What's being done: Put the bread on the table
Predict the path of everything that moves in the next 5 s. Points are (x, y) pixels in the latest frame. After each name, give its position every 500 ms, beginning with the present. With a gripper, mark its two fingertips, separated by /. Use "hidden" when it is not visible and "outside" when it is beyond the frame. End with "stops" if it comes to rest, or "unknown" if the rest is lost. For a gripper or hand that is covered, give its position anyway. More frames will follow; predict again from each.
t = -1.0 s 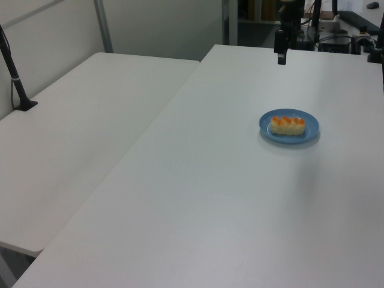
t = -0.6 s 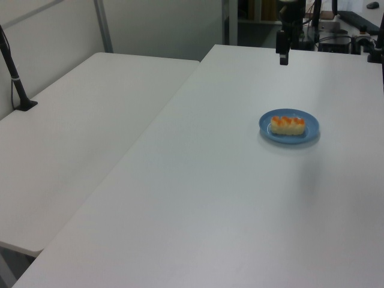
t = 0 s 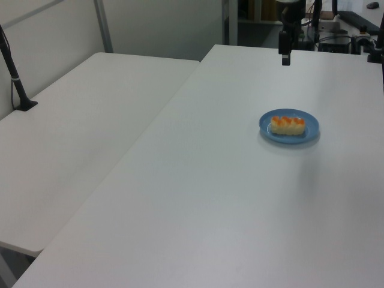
toy bread loaf: (288, 126) (288, 126) (288, 126) (288, 126) (286, 122) (269, 106) (242, 109) (228, 115) (226, 118) stops
gripper: (295, 50)/(287, 64) (291, 65)/(288, 79) (288, 96)/(288, 110) (289, 113)/(290, 128) (291, 122)/(292, 129) (271, 98)/(270, 103) (237, 99)/(234, 104) (237, 111)/(232, 120) (231, 84)/(222, 97) (263, 45)/(254, 58) (286, 43)/(277, 57)

